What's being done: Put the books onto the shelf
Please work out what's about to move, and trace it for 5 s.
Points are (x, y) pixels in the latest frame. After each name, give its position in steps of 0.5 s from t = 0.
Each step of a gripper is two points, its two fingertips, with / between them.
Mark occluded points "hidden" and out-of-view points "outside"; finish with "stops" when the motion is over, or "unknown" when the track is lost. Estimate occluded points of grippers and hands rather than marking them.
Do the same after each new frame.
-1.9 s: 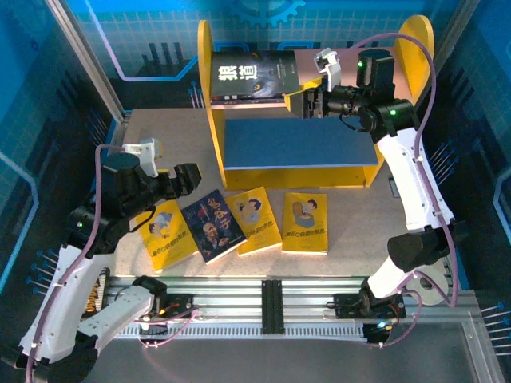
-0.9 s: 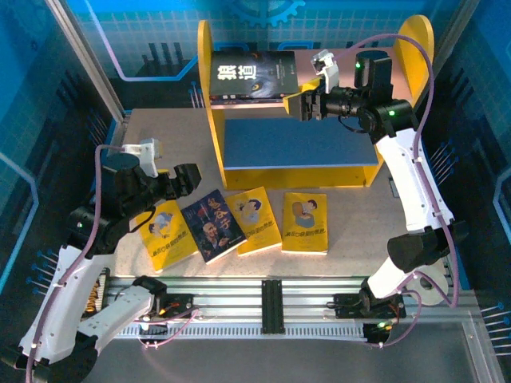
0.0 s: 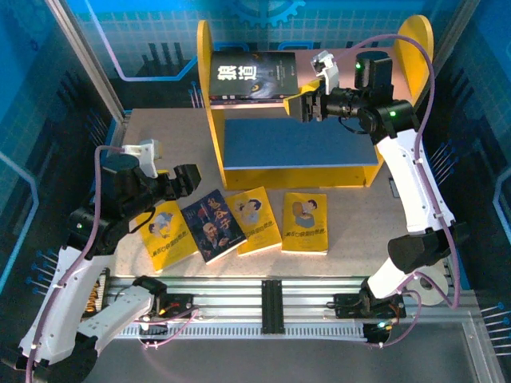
robot's left gripper: (169, 172)/(196, 169) (169, 172)/(196, 169) (169, 172)/(196, 169) (171, 174)/(198, 170) (236, 207)/(259, 207) (277, 213)/(300, 214) (223, 229)/(247, 224) (194, 260)/(218, 247) (198, 261)/(221, 247) (199, 260)/(222, 246) (202, 244)/(224, 230)
robot's right gripper: (284, 103)/(298, 93) (285, 103)/(299, 92) (283, 101)/(297, 90) (300, 93)/(316, 84) (315, 172)/(333, 168) (320, 214)/(335, 216) (268, 222)/(281, 218) (229, 224)/(240, 219) (232, 227)/(237, 225) stops

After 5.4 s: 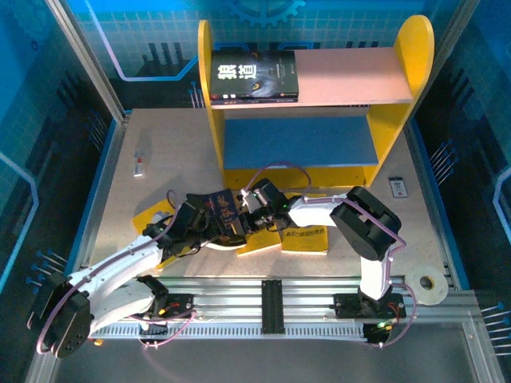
dark blue book with portrait: (216, 219) (208, 201) (214, 185) (223, 170) (229, 159) (241, 153) (249, 149) (255, 146) (267, 134) (288, 113) (255, 157)
robot's left gripper: (210, 234)/(222, 228) (209, 216)/(212, 214) (207, 200)/(210, 198) (218, 185)/(221, 184) (229, 180)/(232, 179) (242, 177)/(246, 177) (251, 175)/(254, 175) (253, 174)/(256, 174) (235, 172)/(250, 171) (171, 156)/(199, 156) (176, 166)/(208, 178)
robot's right gripper: (234, 230)/(240, 227) (244, 225)/(254, 222) (235, 214)/(245, 215) (236, 210)/(245, 212) (242, 206)/(247, 210) (251, 197)/(253, 201) (259, 192)/(258, 194) (269, 188)/(269, 188) (285, 174)/(286, 173) (313, 156)/(315, 154) (289, 184)/(291, 182)

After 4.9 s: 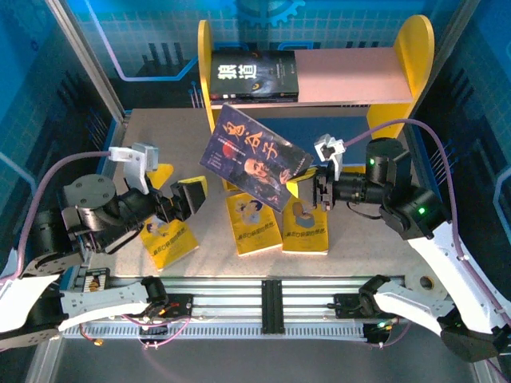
dark blue book with portrait: (255, 157) (255, 156) (258, 152) (255, 151) (254, 148) (248, 132) (248, 124) (253, 92) (259, 61) (266, 36) (264, 39)
robot's left gripper: (175, 168)/(205, 179) (185, 150)/(220, 159) (206, 143)/(231, 151) (215, 149)/(225, 154) (220, 148)/(222, 148) (218, 137)/(220, 137) (219, 130)/(220, 130) (210, 119)/(213, 120) (190, 119)/(204, 117) (172, 129)/(192, 126) (170, 133)/(191, 131)
robot's right gripper: (289, 183)/(291, 181) (292, 180)/(292, 177) (293, 175)/(293, 173) (291, 173)/(291, 171) (291, 167)/(291, 164) (292, 160)/(295, 155) (280, 154)/(283, 151) (278, 126)/(278, 126) (295, 85)/(296, 84) (300, 56)/(301, 55) (294, 60)/(295, 60)

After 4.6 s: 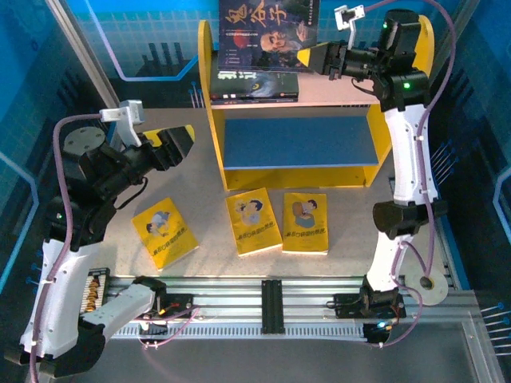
dark blue book with portrait: (267, 31) (263, 41) (261, 46) (258, 50) (255, 54) (255, 55) (254, 58) (254, 64) stops
robot's right gripper: (299, 55)/(300, 55) (292, 60)/(293, 60) (291, 60)/(291, 59) (286, 70)/(287, 69) (286, 72)/(287, 71) (286, 71)/(286, 70) (285, 71)/(287, 70) (281, 74)/(290, 69) stops

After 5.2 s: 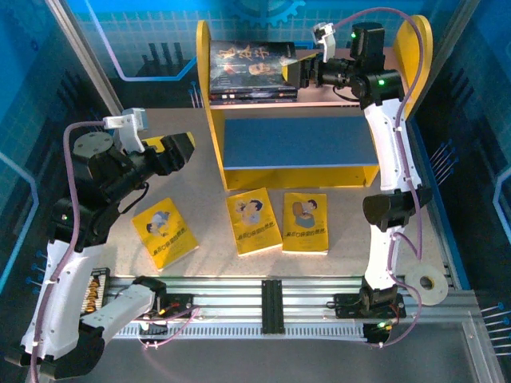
robot's right gripper: (282, 72)/(293, 67) (281, 73)/(292, 67) (280, 73)/(294, 67) (282, 76)/(295, 70) (278, 79)/(293, 72) (277, 83)/(294, 74) (277, 84)/(291, 75) (279, 85)/(291, 76) (279, 81)/(293, 73) (282, 81)/(297, 73) (293, 81)/(307, 74)

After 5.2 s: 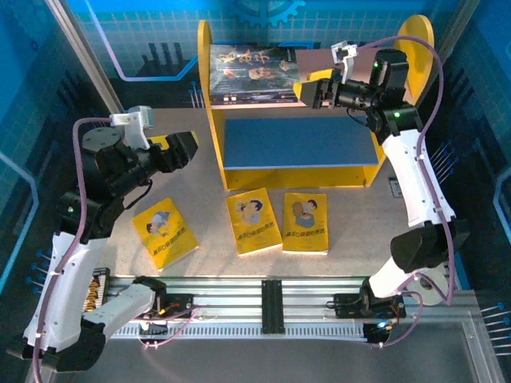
robot's left gripper: (171, 138)/(194, 135) (171, 138)/(194, 135) (171, 138)/(194, 135) (171, 138)/(194, 135) (175, 136)/(198, 133) (190, 115)/(211, 112) (206, 102)/(224, 99) (212, 99)/(228, 96) stops
robot's right gripper: (295, 87)/(308, 80) (293, 97)/(302, 87) (289, 100)/(298, 90) (290, 101)/(300, 90) (292, 106)/(302, 95) (292, 103)/(303, 94) (293, 93)/(307, 85) (291, 90)/(307, 82) (289, 91)/(305, 82) stops

